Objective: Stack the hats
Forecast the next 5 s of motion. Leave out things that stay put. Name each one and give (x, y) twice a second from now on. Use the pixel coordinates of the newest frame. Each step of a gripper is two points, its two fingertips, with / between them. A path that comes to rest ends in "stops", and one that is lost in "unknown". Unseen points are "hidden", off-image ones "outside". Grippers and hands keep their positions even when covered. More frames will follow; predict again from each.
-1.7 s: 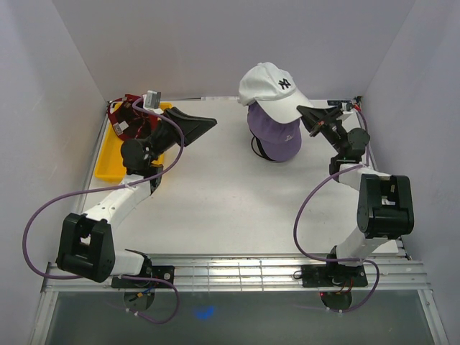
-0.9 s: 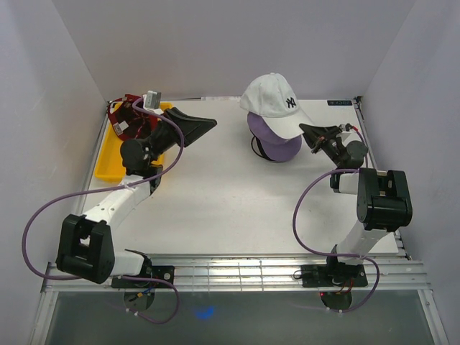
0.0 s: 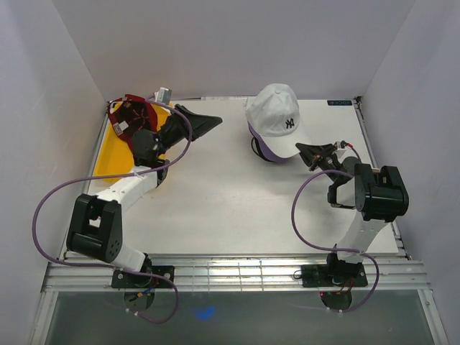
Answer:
robot's left gripper: (221, 118)/(220, 117) (230, 91)/(234, 89) (239, 94)/(249, 92) (241, 97)/(251, 96) (243, 99)/(251, 98) (251, 97)/(251, 97) (252, 99)/(252, 99) (252, 102)/(252, 102) (248, 112)/(248, 112) (237, 111)/(242, 109) (237, 94)/(244, 92)

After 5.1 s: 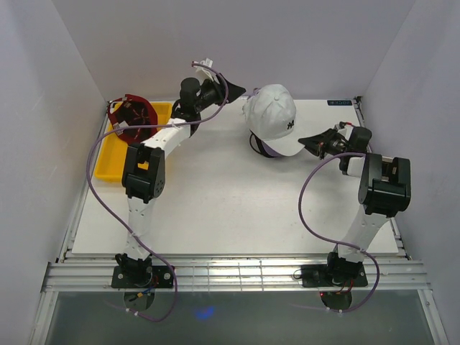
robot's left gripper: (238, 91)/(245, 90) (241, 93)/(247, 92) (244, 96)/(250, 95) (244, 95)/(249, 95) (244, 92)/(249, 92) (249, 85)/(254, 86) (253, 94)/(258, 95) (255, 95)/(255, 95) (253, 96)/(254, 96) (252, 96)/(256, 97) (254, 96)/(258, 98)

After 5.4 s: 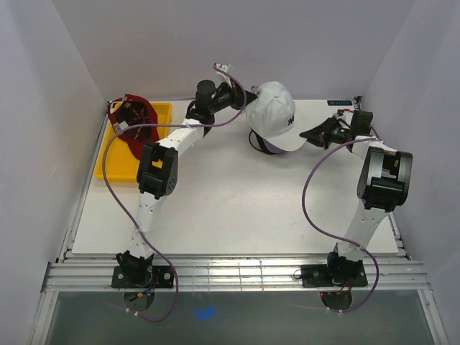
white NY cap: (274, 116) (274, 116) (273, 117) (274, 119) (277, 120) (277, 120) (276, 120) (272, 121) (262, 124) stops
purple cap: (270, 119) (271, 119) (271, 119) (272, 120) (274, 121) (275, 121) (273, 122) (270, 122) (260, 125) stops
robot's left gripper: (256, 97)/(256, 97) (253, 94)/(253, 94) (252, 93)/(252, 93) (245, 108)/(245, 108) (242, 114)/(242, 114) (233, 108)/(233, 108) (227, 110)/(227, 110) (226, 111)/(226, 111) (226, 112)/(226, 112) (233, 93)/(240, 90) (247, 97)/(255, 97)
robot's right gripper: (300, 136)/(300, 137) (299, 138)/(299, 139) (298, 141)/(298, 142) (297, 147)/(297, 148) (295, 155)/(299, 167) (300, 149)/(304, 160) (313, 130)/(317, 142) (296, 120)/(302, 131) (287, 145)/(294, 156) (294, 117)/(302, 127) (275, 87)/(283, 95)

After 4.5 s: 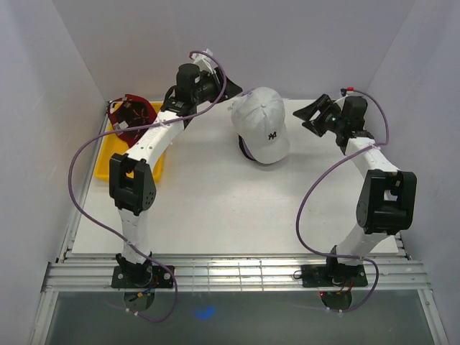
robot's left gripper: (234, 92)/(242, 90) (248, 97)/(255, 96) (253, 97)/(253, 97) (253, 96)/(253, 96) (253, 97)/(253, 97) (243, 97)/(249, 95) (226, 89)/(235, 86) (180, 79)/(191, 74) (150, 112)/(161, 107) (144, 130)/(155, 127) (147, 133)/(147, 133)
robot's right gripper: (294, 113)/(302, 123) (272, 88)/(281, 96) (273, 93)/(281, 100) (275, 94)/(282, 100) (277, 95)/(283, 100) (275, 97)/(284, 105) (277, 98)/(288, 108) (288, 89)/(298, 101) (290, 93)/(301, 104) (289, 109)/(300, 119) (289, 110)/(300, 120)

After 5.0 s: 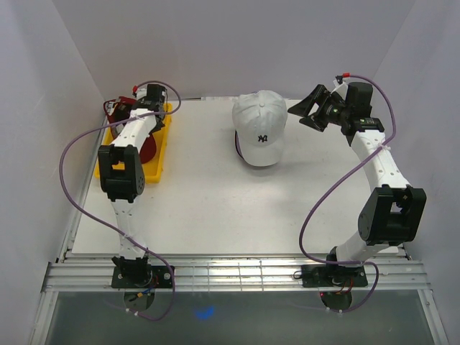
red LA cap: (132, 128) (143, 86) (173, 57) (214, 51) (239, 60) (255, 72) (259, 91) (259, 102) (259, 111) (261, 117) (262, 123)
robot's left gripper: (147, 133)/(147, 133) (145, 93)/(145, 93) (172, 71)/(172, 71) (214, 65)/(214, 65) (232, 72)/(232, 72) (234, 94)/(234, 94) (240, 110)/(240, 110) (240, 121)/(240, 121) (242, 128)/(242, 128) (244, 137)/(244, 137) (245, 144)/(245, 144)
robot's right gripper: (289, 110)/(300, 120) (290, 107)/(300, 116) (291, 91)/(297, 101) (275, 81)/(275, 93) (274, 76)/(271, 89) (273, 90)/(272, 94) (275, 108)/(275, 112) (274, 119)/(275, 123) (275, 129)/(276, 132) (277, 138)/(278, 141) (278, 144)/(280, 147)

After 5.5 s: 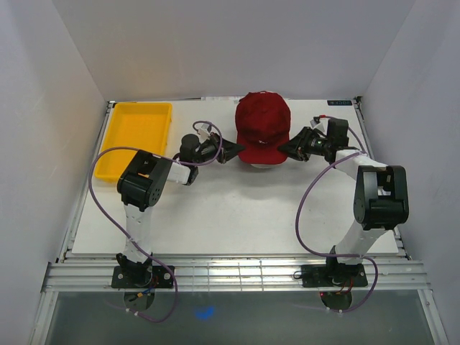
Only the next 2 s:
robot's left gripper: (245, 149)/(245, 149) (245, 156)/(247, 151) (244, 159)/(246, 154) (242, 164)/(246, 157) (234, 161)/(239, 154)
robot's right gripper: (279, 149)/(280, 152) (279, 149)/(283, 154) (280, 150)/(287, 159) stops

